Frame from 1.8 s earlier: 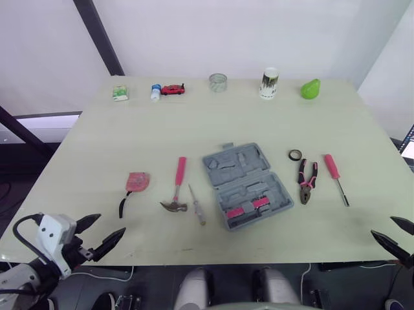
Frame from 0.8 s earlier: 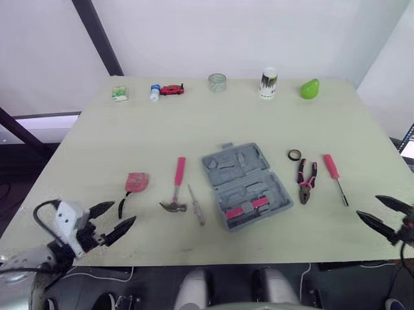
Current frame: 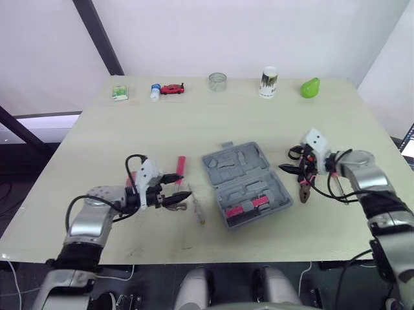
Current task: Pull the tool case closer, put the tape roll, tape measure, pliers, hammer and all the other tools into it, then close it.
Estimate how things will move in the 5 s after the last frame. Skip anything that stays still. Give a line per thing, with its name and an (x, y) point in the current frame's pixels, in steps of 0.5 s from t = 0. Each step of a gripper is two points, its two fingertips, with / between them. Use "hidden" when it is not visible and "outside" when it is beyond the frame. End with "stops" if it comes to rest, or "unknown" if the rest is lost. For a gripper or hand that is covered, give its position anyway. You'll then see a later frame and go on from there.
grey tool case: (247, 187) (246, 186) (245, 186) (244, 187) (243, 187) (242, 193) (237, 207) (234, 216) (230, 225) (231, 228) (233, 228)
clear tester screwdriver: (197, 205) (196, 205) (196, 205) (196, 205) (196, 205) (195, 207) (191, 211) (186, 216) (181, 221) stops
left gripper: (184, 176)/(192, 192) (195, 184)/(198, 191) (203, 188)/(204, 190) (209, 189)/(209, 191) (213, 188)/(213, 190) (211, 192)/(211, 194) (205, 203)/(205, 205) (201, 211)/(201, 213) (196, 220)/(196, 221) (196, 222)/(196, 224) (199, 221)/(199, 223)
right gripper: (290, 150)/(278, 166) (278, 160)/(272, 168) (270, 167)/(269, 169) (268, 169)/(267, 171) (267, 171)/(266, 173) (266, 182)/(266, 184) (265, 198)/(265, 200) (263, 206)/(263, 208) (260, 214)/(260, 216) (261, 217)/(261, 219) (263, 217)/(263, 219)

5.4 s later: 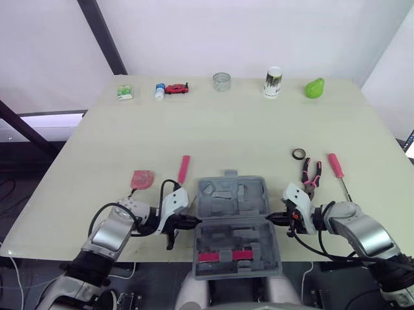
left gripper: (202, 220)/(202, 222) (204, 221)/(204, 223) (206, 222)/(206, 223) (206, 222)/(206, 224) (207, 222)/(207, 224) (204, 223)/(204, 224) (187, 216)/(187, 218) (161, 205)/(162, 207) (104, 215)/(115, 225) (82, 223)/(103, 238) (129, 186)/(144, 209)
right gripper: (265, 217)/(265, 219) (267, 220)/(267, 222) (269, 222)/(269, 224) (270, 223)/(270, 225) (271, 223)/(271, 225) (273, 222)/(273, 224) (292, 215)/(292, 217) (322, 205)/(322, 207) (389, 222)/(376, 229) (410, 230)/(385, 240) (365, 176)/(345, 194)

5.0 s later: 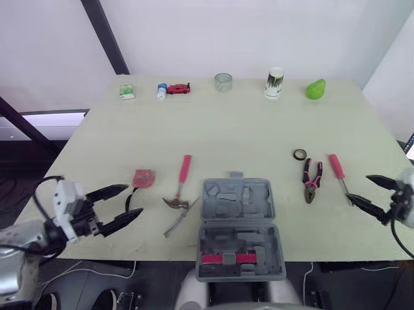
black tape roll: (299, 154) (297, 153) (295, 152) (293, 151) (292, 151) (291, 151) (291, 152) (290, 152) hidden hidden hidden
pink tape measure: (144, 179) (140, 180) (138, 181) stops
clear tester screwdriver: (182, 218) (179, 219) (176, 220) stops
left gripper: (129, 186)/(144, 209) (168, 168)/(180, 194) (181, 163)/(194, 190) (174, 165)/(191, 192) (168, 167)/(187, 194) (165, 166)/(185, 193) (166, 162)/(186, 190) (167, 159)/(186, 187) (173, 162)/(188, 191) (178, 164)/(189, 196) (175, 169)/(184, 201)
right gripper: (365, 176)/(345, 194) (323, 155)/(313, 176) (296, 147)/(292, 167) (284, 146)/(279, 165) (281, 145)/(274, 160) (283, 145)/(275, 157) (285, 147)/(278, 157) (287, 148)/(281, 156) (291, 161)/(286, 169) (295, 174)/(290, 183) (284, 183)/(279, 191)

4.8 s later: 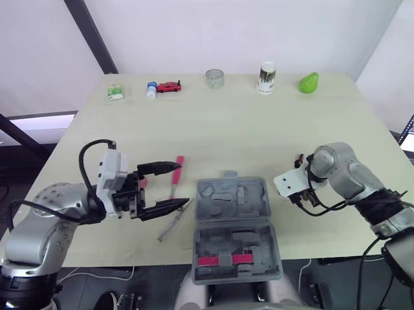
left gripper: (182, 166)/(190, 199) (164, 174)/(175, 205) (145, 182)/(160, 210) (135, 187)/(152, 214) (135, 188)/(153, 214) (136, 188)/(154, 214) (138, 187)/(155, 213) (136, 185)/(153, 211) (139, 180)/(153, 206) stops
right gripper: (298, 182)/(292, 191) (263, 183)/(258, 192) (229, 185)/(224, 193) (209, 186)/(203, 194) (208, 186)/(202, 194) (208, 186)/(202, 194) (208, 185)/(201, 194) (204, 184)/(199, 193) (198, 180)/(195, 190) (199, 182)/(197, 193) (204, 175)/(200, 184)

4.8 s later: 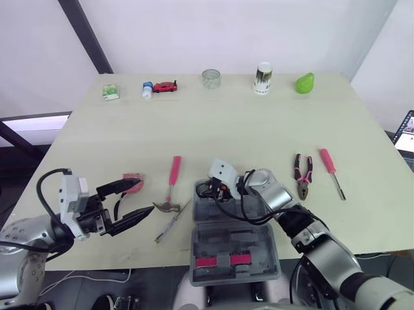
pink tape measure: (133, 183) (134, 181) (134, 181) (136, 181) (138, 180) (138, 180) (140, 179) (139, 193) (138, 212) (137, 221) (137, 227)
left gripper: (142, 180)/(155, 206) (141, 181)/(155, 207) (118, 191)/(136, 210) (97, 206)/(118, 220) (82, 214)/(106, 223) (106, 192)/(129, 201) (130, 188)/(139, 192) (136, 206)/(140, 208) (136, 228)/(140, 230) (136, 237)/(139, 239) (135, 240)/(139, 244)
right gripper: (201, 184)/(198, 194) (208, 160)/(203, 169) (290, 180)/(283, 186) (346, 201)/(328, 209) (381, 212)/(356, 224) (314, 183)/(304, 211) (288, 181)/(283, 216) (281, 184)/(277, 222) (275, 187)/(274, 227) (271, 186)/(270, 227) (268, 184)/(267, 225)

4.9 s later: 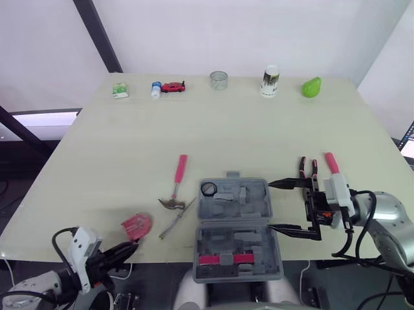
pink tape measure: (137, 227) (137, 226) (137, 226) (136, 225) (145, 216) (189, 179) (243, 175) (259, 179) (267, 194) (279, 208) (291, 223)
left gripper: (135, 242)/(138, 245) (134, 232)/(141, 242) (133, 223)/(144, 238) (132, 215)/(146, 235) (140, 206)/(153, 226) (190, 166)/(194, 192) (247, 162)/(245, 189) (260, 164)/(256, 192) (252, 169)/(246, 201) (239, 179)/(231, 215) (227, 190)/(217, 229)
right gripper: (268, 185)/(267, 225) (267, 183)/(266, 223) (266, 181)/(264, 221) (264, 180)/(263, 220) (263, 180)/(261, 218) (260, 182)/(251, 205) (255, 186)/(245, 192) (259, 180)/(254, 181) (268, 195)/(264, 196) (279, 208)/(275, 209) (290, 221)/(287, 222)

